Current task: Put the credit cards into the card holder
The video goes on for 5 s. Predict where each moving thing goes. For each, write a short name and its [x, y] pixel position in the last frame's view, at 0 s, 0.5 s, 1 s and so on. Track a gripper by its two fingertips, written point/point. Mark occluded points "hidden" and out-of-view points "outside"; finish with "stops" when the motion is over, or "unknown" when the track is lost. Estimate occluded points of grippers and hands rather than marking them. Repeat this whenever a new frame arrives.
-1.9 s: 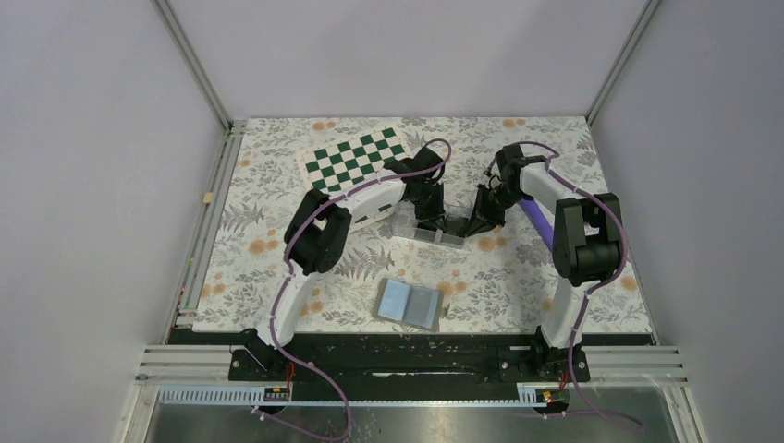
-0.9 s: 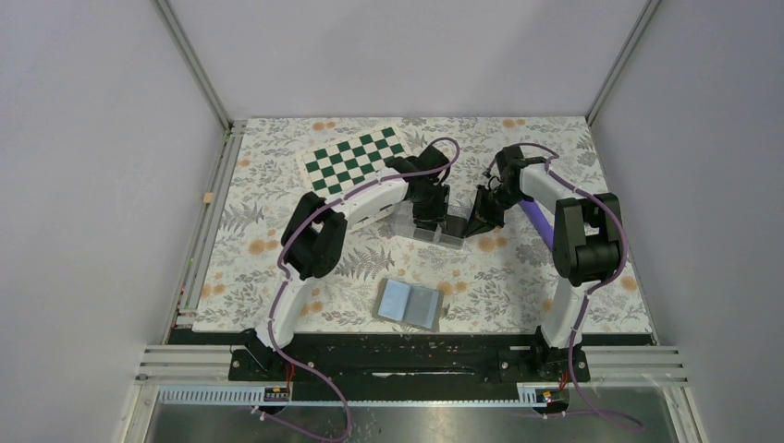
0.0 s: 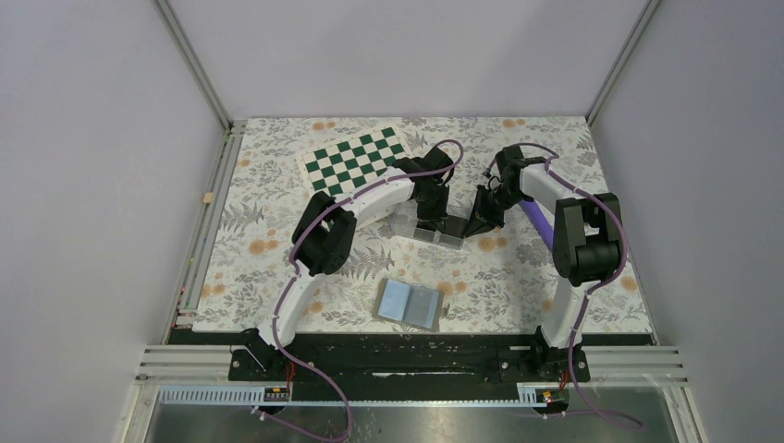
robot's left gripper: [443, 230]/[444, 230] [443, 228]/[449, 228] [444, 228]/[446, 228] [445, 228]/[446, 228] [449, 224]/[450, 224] [457, 224]/[460, 224] [446, 227]/[456, 228] [441, 225]/[452, 226] [440, 231]/[446, 231] stops

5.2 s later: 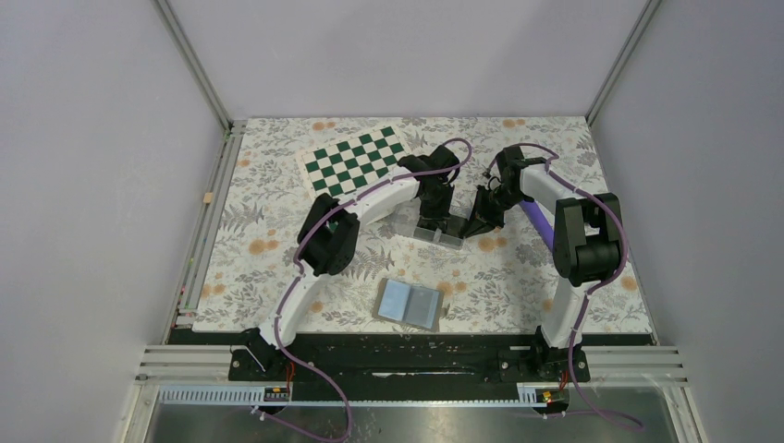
robot's left gripper: [445, 228]/[446, 228] [456, 215]/[459, 216] [439, 217]/[450, 217] [422, 213]/[436, 212] [429, 211]/[442, 208] [432, 213]/[441, 212] [437, 225]/[442, 224] [439, 225]/[440, 225] [439, 225]/[441, 225] [448, 226]/[449, 226] [435, 225]/[446, 225]
robot's right gripper: [464, 235]/[465, 236] [464, 235]/[464, 236] [463, 236]/[464, 236] [470, 216]/[474, 218] [458, 227]/[458, 227] [460, 230]/[460, 230] [457, 234]/[457, 234] stops

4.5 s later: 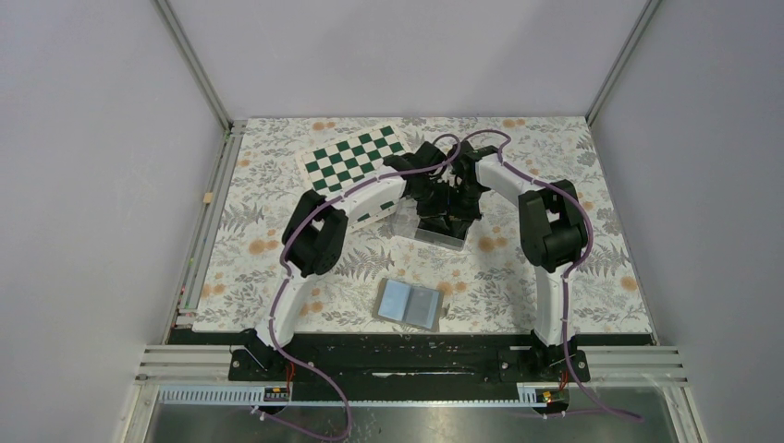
robot's right gripper: [454, 236]/[454, 236] [455, 237]/[455, 237] [455, 237]/[455, 237] [455, 237]/[455, 237] [455, 238]/[455, 238] [457, 237]/[457, 237] [467, 224]/[467, 224] [475, 224]/[480, 225] [470, 229]/[476, 231] stops

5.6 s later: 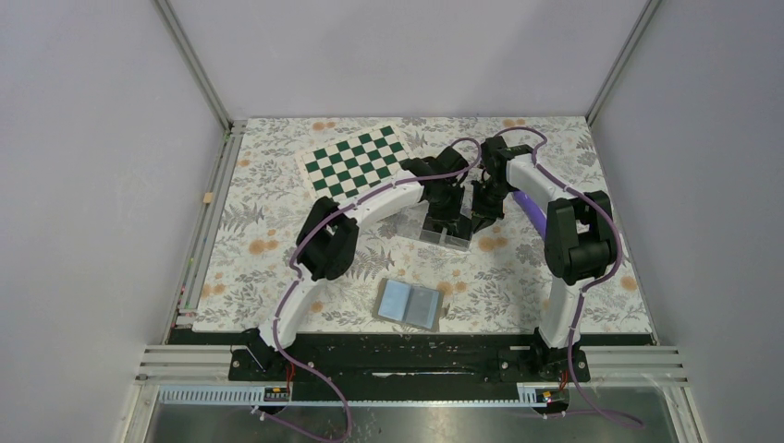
black credit card: [451, 226] [451, 226] [451, 226] [451, 226] [451, 226] [451, 225] [451, 224] [450, 223] [449, 212] [437, 212] [419, 228]
robot's left gripper: [453, 229]/[457, 229] [448, 232]/[456, 234] [444, 229]/[456, 232] [448, 233]/[451, 234] [449, 233]/[450, 233] [449, 232]/[451, 232] [458, 224]/[461, 224] [461, 229]/[466, 230] [458, 226]/[459, 226] [425, 190]/[426, 190] [415, 229]/[415, 229]
robot's right gripper: [471, 231]/[473, 231] [470, 232]/[472, 232] [470, 232]/[472, 232] [470, 232]/[472, 232] [470, 232]/[471, 233] [470, 232]/[472, 233] [470, 233]/[472, 233] [470, 233]/[471, 234] [469, 233]/[473, 234] [458, 211]/[478, 216] [419, 231]/[426, 237]

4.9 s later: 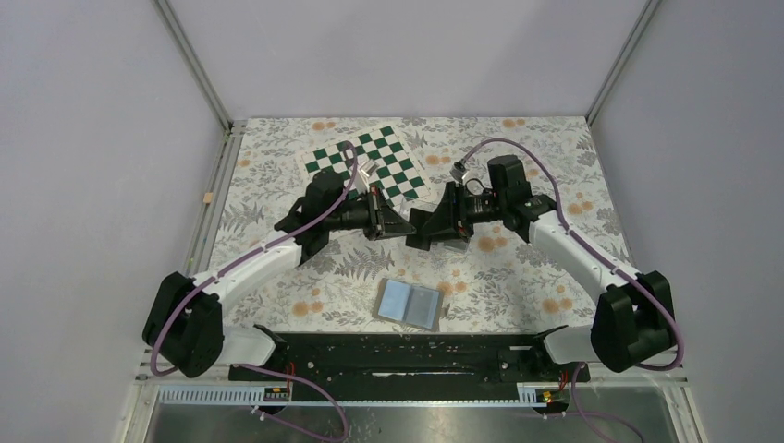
black credit card: [419, 229] [420, 222] [420, 221] [421, 225] [423, 247] [425, 268] [428, 282] [435, 287] stops
open blue-grey card holder: [409, 303] [409, 303] [409, 303] [409, 303] [409, 303] [409, 303] [418, 304] [429, 304] [432, 303] stops
robot's left gripper: [415, 229]/[416, 229] [416, 219]/[416, 219] [415, 221]/[415, 221] [415, 222]/[415, 222] [404, 234]/[413, 228] [363, 301]/[378, 293] [383, 308]/[383, 307] [397, 309]/[397, 309] stops
robot's right gripper: [420, 232]/[426, 238] [417, 219]/[418, 223] [422, 220]/[423, 224] [422, 224]/[422, 225] [422, 235]/[422, 235] [430, 285]/[430, 285] [429, 283]/[429, 283] [437, 291]/[437, 291] [436, 295]/[436, 295] [434, 296]/[434, 296] [438, 289]/[438, 289]

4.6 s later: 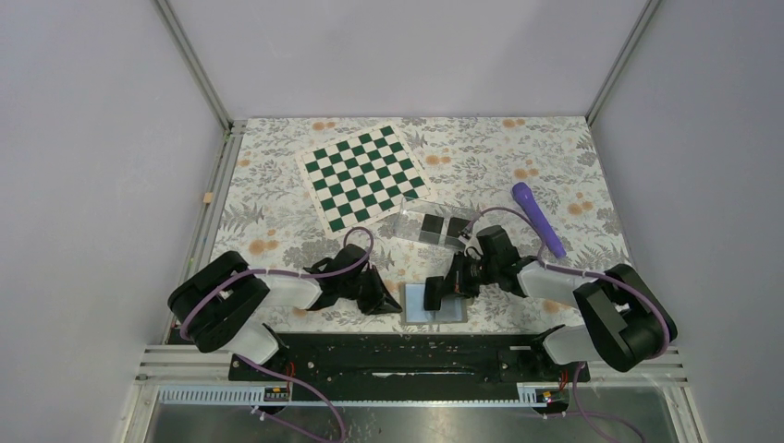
black credit card: [432, 294] [435, 293] [438, 297] [438, 303] [438, 303] [439, 305] [436, 310] [431, 308] [441, 306] [438, 308] [433, 309]
open blue-grey card holder: [435, 303] [436, 303] [437, 304] [438, 305] [441, 305] [442, 308] [441, 312] [444, 309] stops
robot's right gripper: [435, 295]/[435, 295] [435, 289]/[435, 289] [441, 301]/[441, 301] [439, 306]/[439, 306] [438, 306]/[438, 306] [438, 307]/[438, 307] [438, 314]/[438, 314] [431, 309]/[431, 309] [434, 306]/[445, 310] [432, 308]/[447, 311] [426, 310]/[437, 314]

